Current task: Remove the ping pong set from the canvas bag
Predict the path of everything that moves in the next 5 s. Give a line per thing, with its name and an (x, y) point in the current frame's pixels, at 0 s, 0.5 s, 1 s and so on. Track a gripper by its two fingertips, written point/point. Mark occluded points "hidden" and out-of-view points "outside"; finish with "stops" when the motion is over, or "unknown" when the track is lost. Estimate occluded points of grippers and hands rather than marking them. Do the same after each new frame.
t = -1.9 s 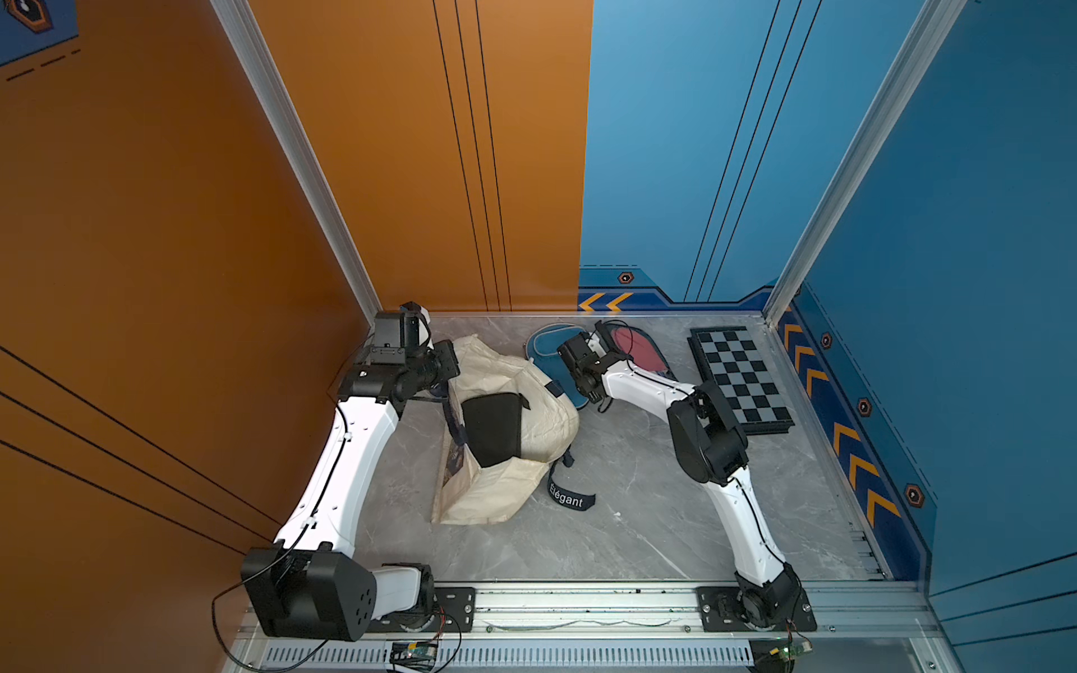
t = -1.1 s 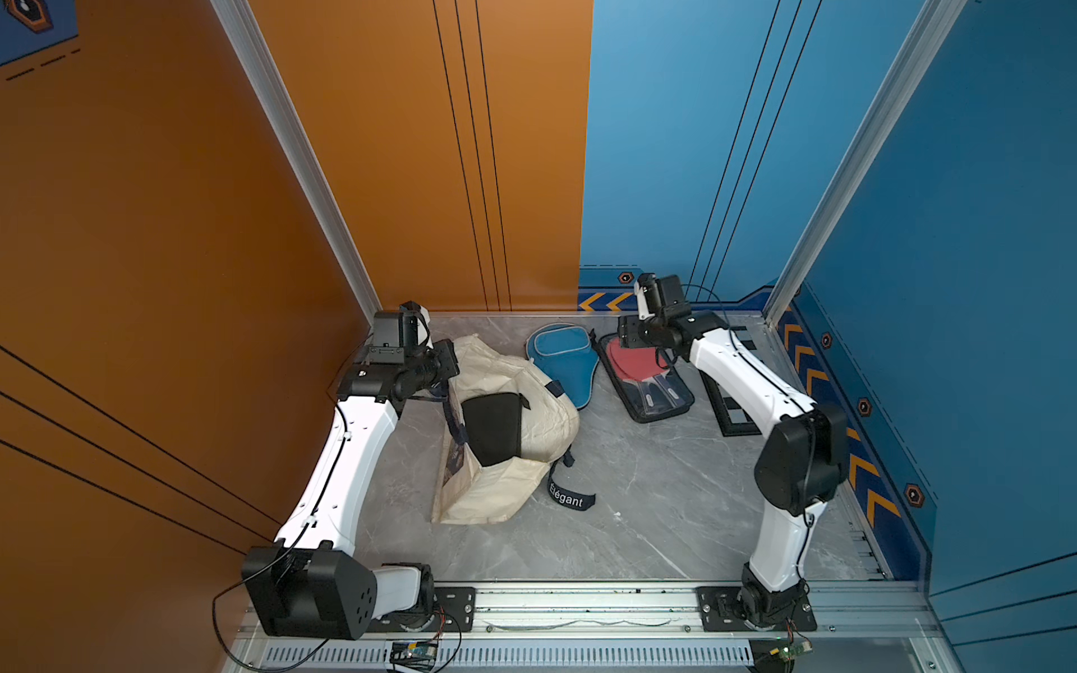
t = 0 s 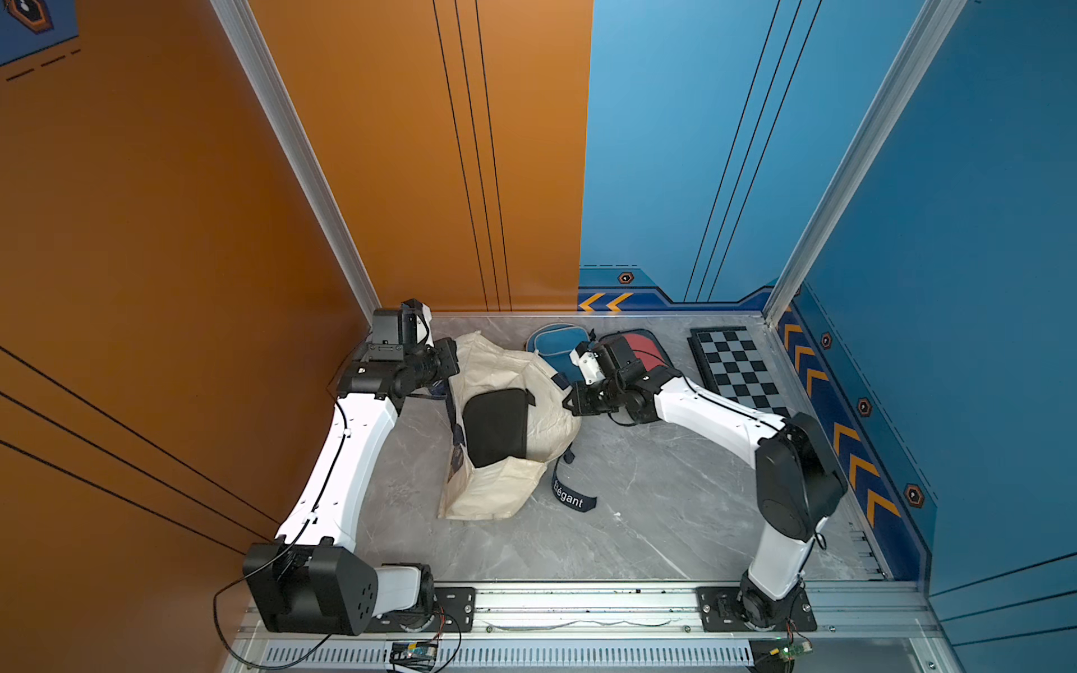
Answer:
beige canvas bag: (507, 427) (570, 445) (608, 464) (609, 466) (592, 462) (582, 463) (575, 465) (586, 472) (586, 474) (595, 484) (585, 465)
ping pong set in black case: (505, 426) (567, 453) (600, 473) (602, 474) (602, 470) (599, 462) (597, 455) (609, 459) (614, 461) (621, 474) (615, 456)
robot's left gripper: (453, 356)/(453, 356) (507, 366)/(508, 366) (491, 380)/(530, 388) (558, 357)/(603, 371) (567, 415)/(607, 427) (576, 425)/(617, 429) (579, 418)/(622, 417) (563, 436)/(605, 434) (564, 439)/(604, 431) (573, 435)/(610, 425) (577, 428)/(610, 418)
robot's right gripper: (565, 404)/(565, 404) (635, 411)/(636, 411) (663, 441)/(663, 441) (657, 438)/(658, 438) (649, 430)/(650, 430) (639, 424)/(640, 424) (621, 415)/(622, 415) (633, 412)/(634, 412) (614, 413)/(614, 413) (637, 436)/(637, 435) (619, 412)/(620, 411)

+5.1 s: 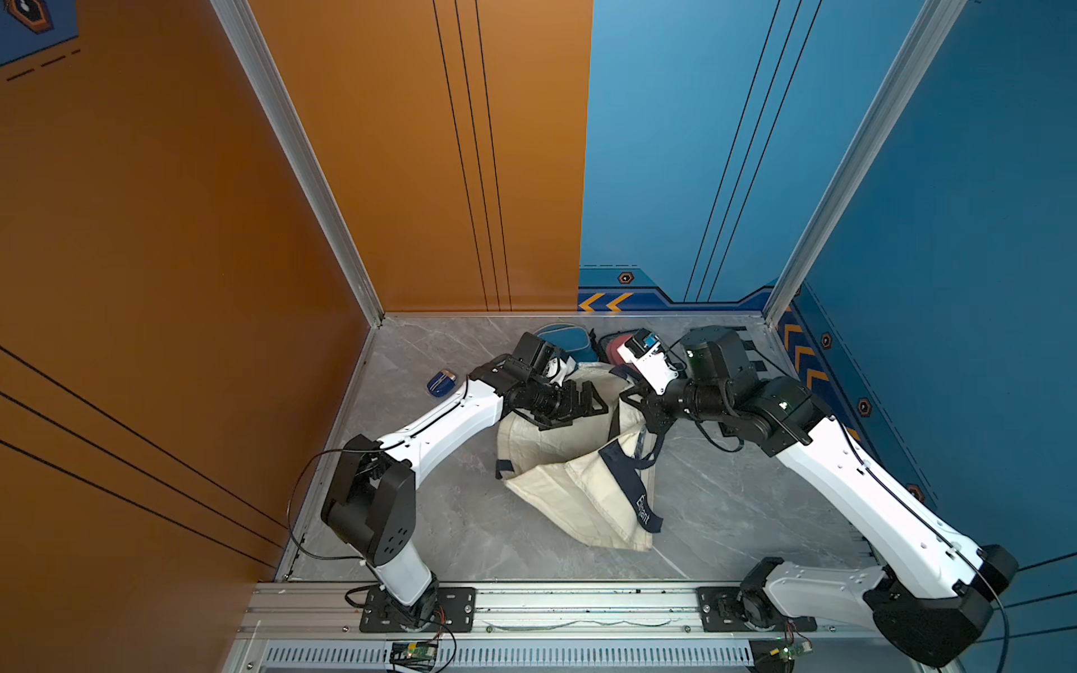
beige canvas bag: (582, 459) (586, 457) (591, 455) (592, 454) (592, 454) (603, 441) (605, 442) (613, 435) stops
ping pong set in black case: (612, 451) (615, 448) (618, 445) (619, 444) (618, 443) (610, 436) (599, 422) (600, 398) (595, 371) (498, 318) (473, 375)
robot's left gripper: (574, 422)/(607, 410) (576, 412)/(607, 399) (578, 407)/(604, 392) (589, 402)/(615, 391) (604, 409)/(634, 405) (615, 413)/(638, 415) (604, 398)/(604, 398) (607, 366)/(608, 366) (602, 335)/(603, 335) (487, 283)/(488, 283) (460, 342)/(461, 342)
robot's right gripper: (622, 396)/(622, 395) (632, 387)/(633, 387) (625, 397)/(626, 397) (634, 392)/(634, 392) (633, 389)/(633, 389) (616, 389)/(617, 389) (661, 413)/(662, 413) (665, 411)/(666, 411) (670, 404)/(671, 404) (664, 399)/(665, 399) (661, 395)/(662, 395)

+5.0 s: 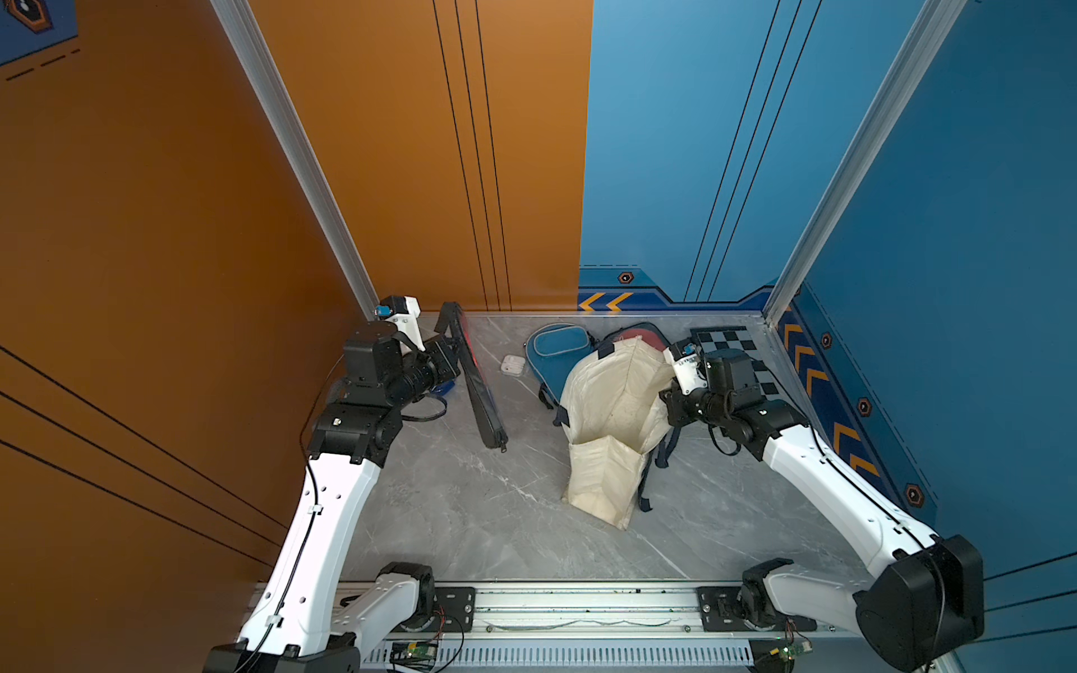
ping pong set in black case: (473, 375) (513, 395) (515, 412) (516, 444) (518, 463) stops
robot's left gripper: (460, 342)/(461, 342) (501, 364)/(501, 363) (496, 381)/(497, 381) (479, 422)/(485, 417) (453, 425)/(477, 409) (437, 413)/(472, 396) (419, 411)/(461, 403) (422, 433)/(463, 431) (415, 414)/(456, 411) stops
robot's right gripper: (661, 395)/(662, 395) (658, 389)/(659, 389) (651, 387)/(652, 387) (650, 388)/(650, 388) (644, 388)/(645, 388) (634, 385)/(654, 374) (699, 385)/(741, 376) (711, 426)/(755, 430) (693, 408)/(733, 411) (697, 401)/(737, 404) (700, 400)/(742, 405)

